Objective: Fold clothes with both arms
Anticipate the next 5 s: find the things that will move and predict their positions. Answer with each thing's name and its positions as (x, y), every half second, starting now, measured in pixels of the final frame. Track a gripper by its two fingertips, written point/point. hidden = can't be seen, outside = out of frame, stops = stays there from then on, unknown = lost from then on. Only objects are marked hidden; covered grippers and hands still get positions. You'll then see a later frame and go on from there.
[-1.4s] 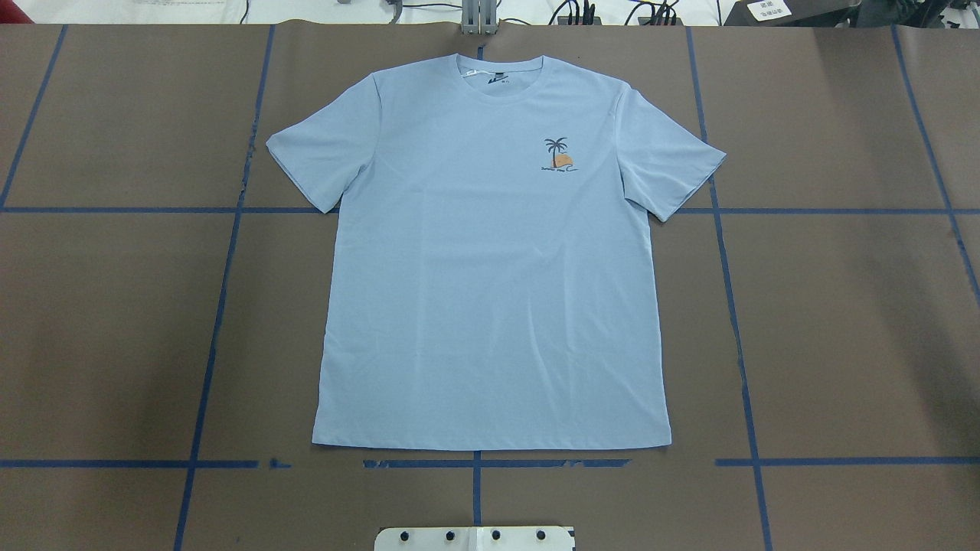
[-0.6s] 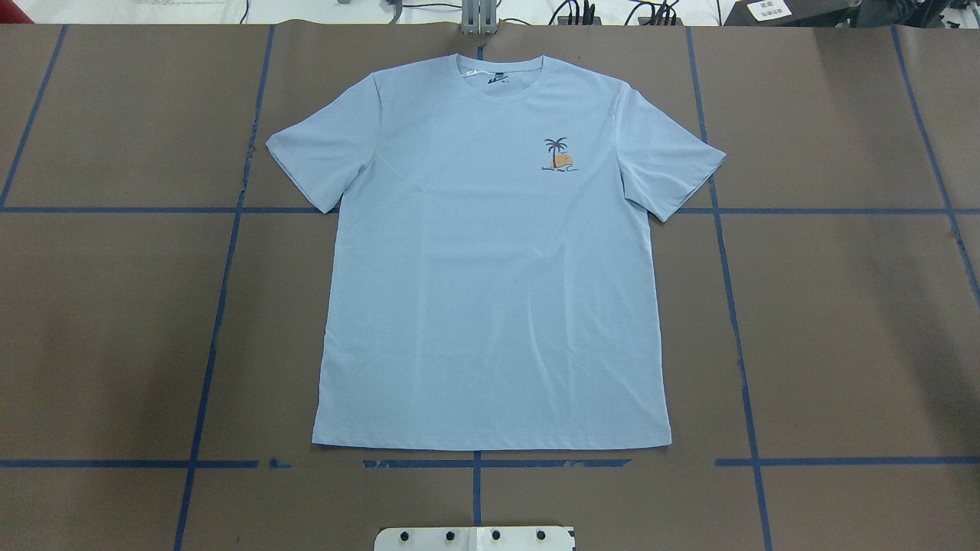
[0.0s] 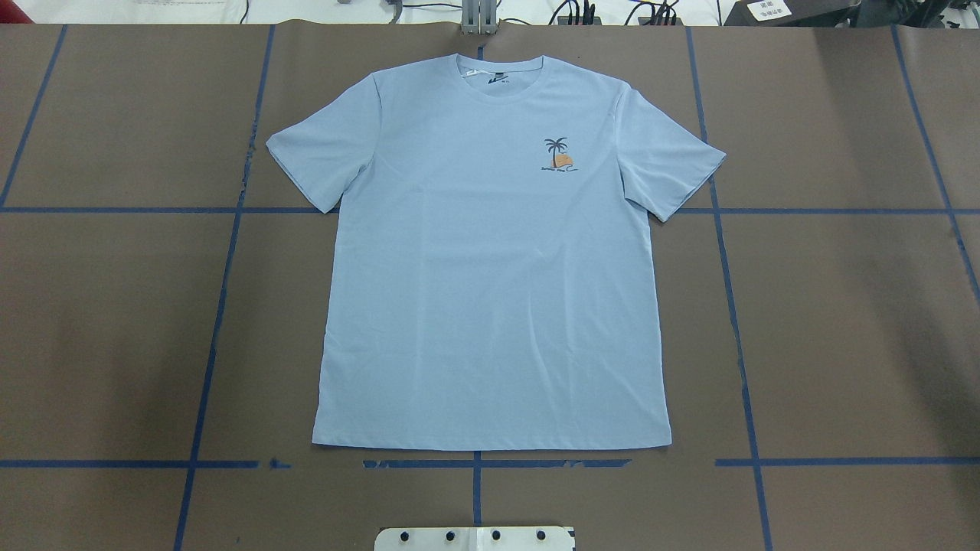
robot's left gripper: outside outside outside outside outside outside outside outside outside (59, 134)/(106, 138) (205, 130)/(253, 128)
robot's right gripper: outside (845, 189)/(896, 185) (714, 149)/(764, 155) (698, 140)/(739, 152) (705, 147)/(730, 155) (715, 153)/(715, 153) (638, 152)/(638, 153) (566, 123)/(566, 123) (526, 140)/(539, 144) (501, 161)/(550, 178) (518, 190)/(570, 208)

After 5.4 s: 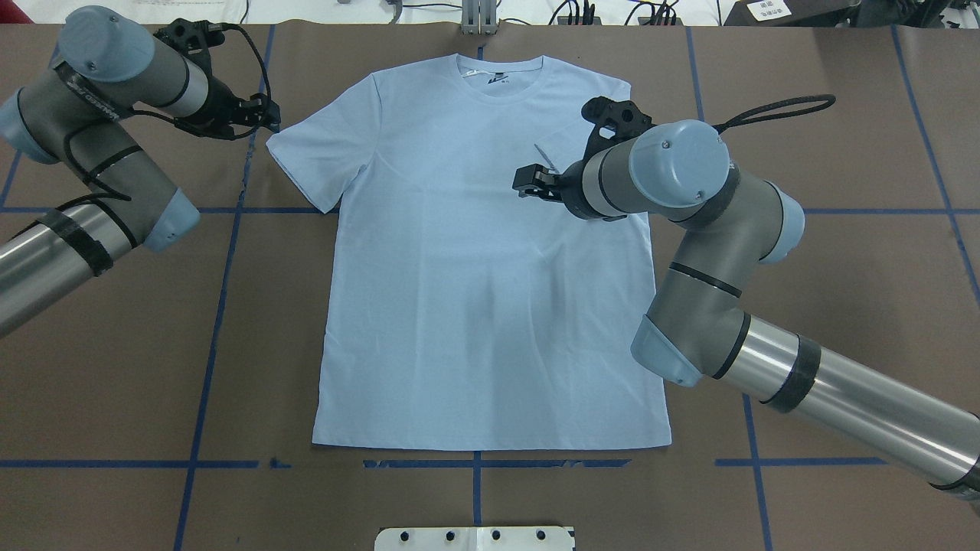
robot's left gripper: (233, 136)/(277, 129) (256, 149)/(292, 143) (263, 149)/(291, 145) (263, 149)/(285, 146) (289, 136)/(290, 136) (362, 124)/(363, 124) (415, 146)/(416, 146) (423, 148)/(426, 147) (424, 164)/(454, 151) (400, 193)/(431, 180) (391, 195)/(422, 182)
robot's right gripper: (524, 192)/(576, 209) (546, 195)/(597, 212) (552, 200)/(603, 217) (553, 202)/(604, 218) (555, 201)/(605, 217) (559, 198)/(609, 215) (559, 200)/(609, 217) (559, 201)/(610, 218) (575, 233)/(626, 253) (612, 334)/(664, 361) (638, 382)/(684, 415)

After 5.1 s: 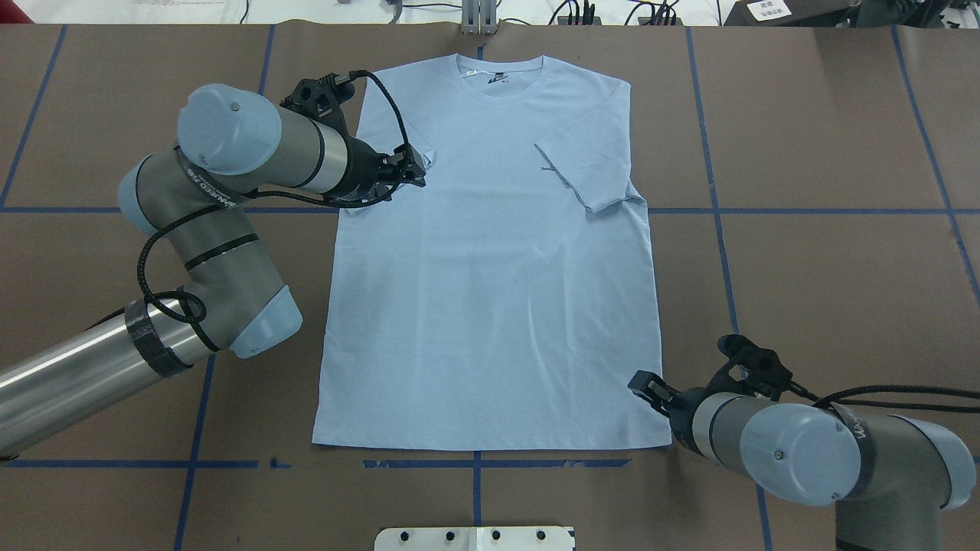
light blue T-shirt: (493, 262) (493, 262) (493, 262) (494, 263) (495, 266) (496, 269) (498, 271) (499, 272) (501, 278) (504, 291) (508, 304)
robot's left gripper: (391, 193)/(422, 180) (392, 186)/(423, 172) (393, 189)/(424, 175) (394, 201)/(425, 187) (356, 364)/(389, 348) (295, 461)/(331, 446) (297, 463)/(332, 449) (308, 458)/(342, 445) (323, 449)/(350, 438) (343, 439)/(344, 439) (358, 475)/(359, 475)
robot's right gripper: (639, 387)/(683, 420) (644, 408)/(681, 439) (650, 429)/(672, 446) (660, 453)/(661, 453) (661, 454)/(662, 455) (664, 459)/(665, 460) (673, 461)/(674, 461) (674, 461)/(674, 462) (672, 461)/(673, 461) (671, 461)/(672, 461) (683, 479)/(684, 479)

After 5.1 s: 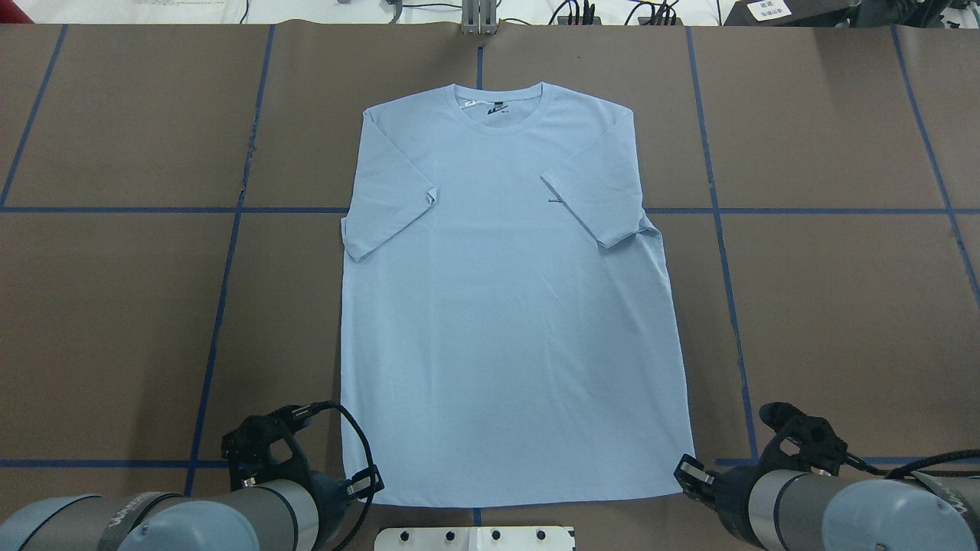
light blue T-shirt: (508, 306) (506, 274) (504, 237) (502, 211) (500, 201) (499, 191) stops
robot's left gripper: (359, 483)/(360, 483) (357, 432)/(358, 431) (344, 271)/(345, 270) (345, 178)/(346, 177) (356, 141)/(357, 141) (349, 131)/(363, 127) (349, 123)/(370, 116) (345, 129)/(366, 122) stops
robot's right gripper: (687, 484)/(688, 485) (690, 431)/(691, 431) (653, 265)/(654, 265) (653, 145)/(653, 145) (636, 116)/(636, 117) (633, 117)/(637, 118) (638, 158)/(657, 164) (648, 226)/(671, 238) (642, 252)/(668, 268) (652, 259)/(679, 274) (660, 266)/(669, 272)

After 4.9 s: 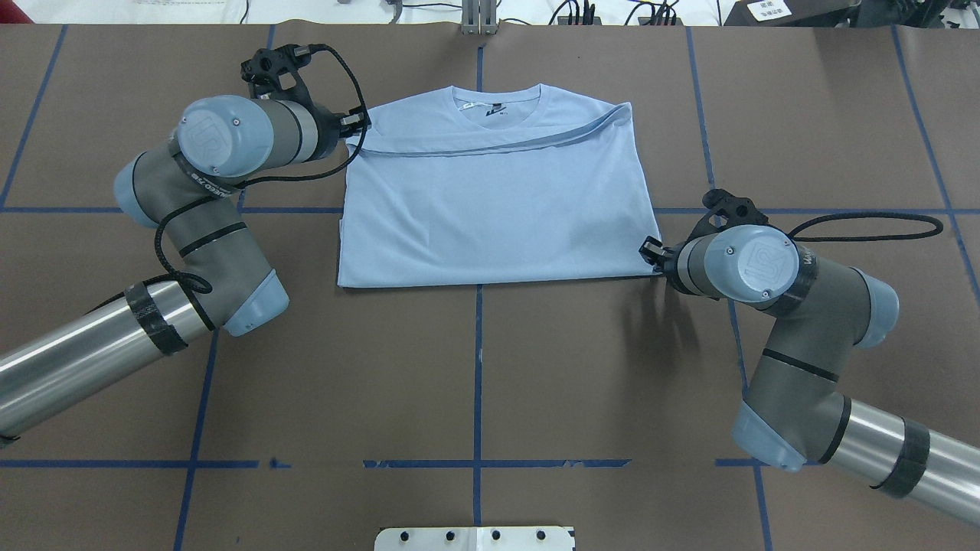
light blue T-shirt: (499, 190) (499, 190) (543, 238) (584, 307) (605, 363) (605, 363) (605, 363) (605, 363) (605, 363) (605, 363) (562, 341)
robot's left gripper: (342, 132)/(363, 125) (341, 132)/(362, 125) (343, 133)/(364, 125) (355, 142)/(377, 135) (369, 191)/(391, 180) (398, 319)/(424, 304) (412, 361)/(437, 348) (414, 350)/(435, 339) (411, 337)/(430, 327) (410, 323)/(418, 320) (377, 273)/(378, 272)
robot's right gripper: (657, 265)/(672, 274) (662, 269)/(662, 269) (697, 311)/(698, 312) (712, 504)/(712, 505) (696, 518)/(727, 537) (703, 370)/(757, 412) (692, 324)/(744, 362) stops

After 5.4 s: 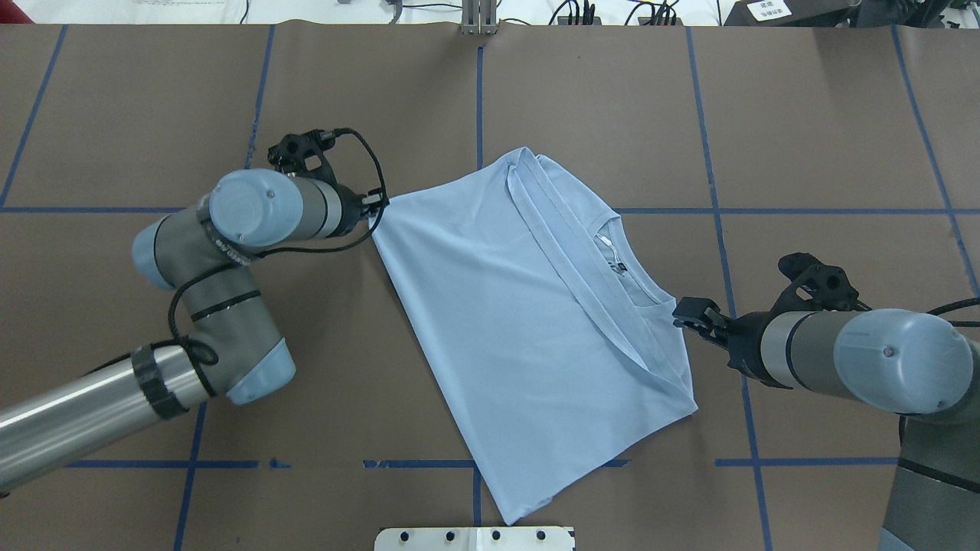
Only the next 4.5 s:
light blue T-shirt: (531, 326) (500, 281) (487, 256) stops
robot's left gripper: (370, 211)/(371, 211) (386, 123)/(386, 123) (408, 97)/(409, 96) (400, 113)/(416, 104) (392, 120)/(408, 111) (393, 121)/(409, 112) (393, 121)/(409, 112) (395, 123)/(411, 113) stops
robot's right gripper: (678, 320)/(728, 357) (628, 307)/(675, 345) (598, 306)/(644, 346) (553, 320)/(598, 350) (533, 339)/(577, 346) (539, 349)/(562, 350) (559, 351)/(559, 351) (584, 354)/(584, 354) (572, 353)/(586, 354) (560, 348)/(593, 363)

